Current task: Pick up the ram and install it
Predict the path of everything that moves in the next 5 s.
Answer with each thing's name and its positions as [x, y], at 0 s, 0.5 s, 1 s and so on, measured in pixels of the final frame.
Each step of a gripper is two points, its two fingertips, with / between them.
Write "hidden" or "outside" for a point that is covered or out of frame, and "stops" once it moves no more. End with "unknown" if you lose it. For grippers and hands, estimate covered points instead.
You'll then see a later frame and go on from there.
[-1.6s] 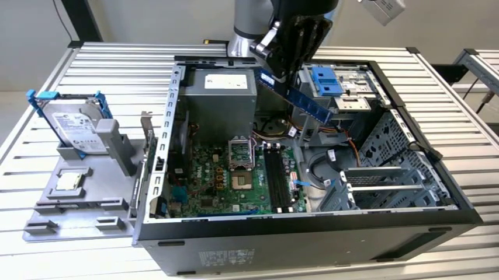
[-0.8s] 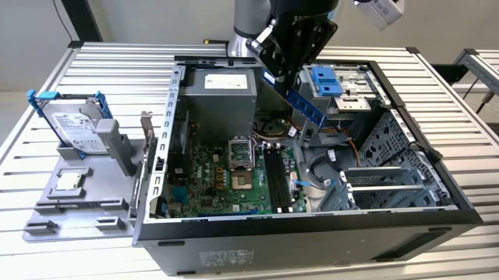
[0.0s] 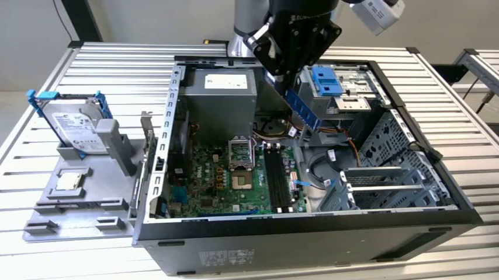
RAM stick: [292, 100] [292, 101] [291, 101] [290, 102] [289, 103] [287, 104] [286, 104] [287, 105] [292, 106] [297, 107] [300, 108]
black robot gripper: [281, 89]/[285, 87] [281, 89]/[286, 88] [282, 90]/[286, 88] [282, 90]/[287, 89] [282, 90]/[287, 89] [282, 90]/[287, 89] [282, 91]/[287, 90] [284, 91]/[289, 91] [289, 92]/[294, 92] [293, 94]/[298, 93] [296, 95]/[301, 94]

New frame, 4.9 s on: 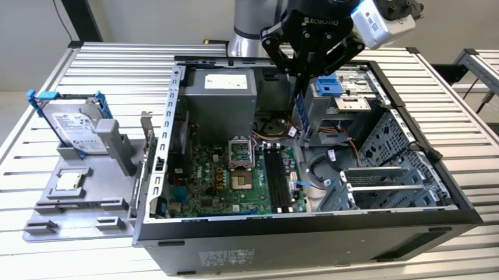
RAM stick: [300, 108] [300, 109] [300, 110] [300, 112] [299, 114] [299, 114] [299, 115] [299, 116] [298, 120] [297, 124] [296, 128]
black robot gripper: [296, 95]/[301, 94] [296, 96]/[301, 95] [296, 97]/[301, 96] [296, 99]/[301, 98] [296, 101]/[300, 100] [296, 101]/[300, 100] [295, 101]/[300, 101] [295, 103]/[300, 103] [294, 107]/[299, 106] [293, 112]/[298, 111] [292, 116]/[297, 116]

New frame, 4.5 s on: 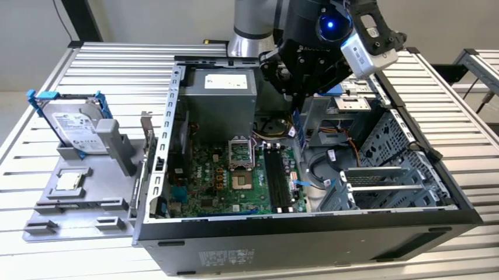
RAM stick: [297, 124] [296, 128] [295, 132] [294, 136] [294, 140] [294, 143] [293, 147] [294, 150] [294, 153] [294, 156] [293, 158]
black robot gripper: [293, 112]/[298, 111] [292, 116]/[297, 116] [291, 121]/[296, 120] [290, 125]/[295, 124] [290, 129]/[295, 128] [290, 132]/[295, 131] [290, 135]/[295, 135] [290, 139]/[295, 138] [290, 142]/[295, 141] [290, 145]/[295, 144] [289, 147]/[294, 146]

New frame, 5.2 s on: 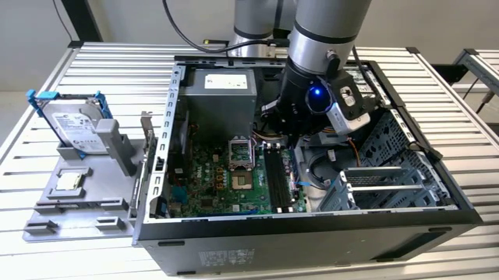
RAM stick: [293, 159] [292, 162] [291, 164] [290, 167] [289, 170] [289, 174] [288, 175] stops
black robot gripper: [289, 148]/[294, 147] [288, 151]/[293, 150] [288, 154]/[292, 153] [287, 157]/[291, 156] [286, 159]/[290, 159] [286, 163]/[289, 162] [284, 164]/[288, 163] stops

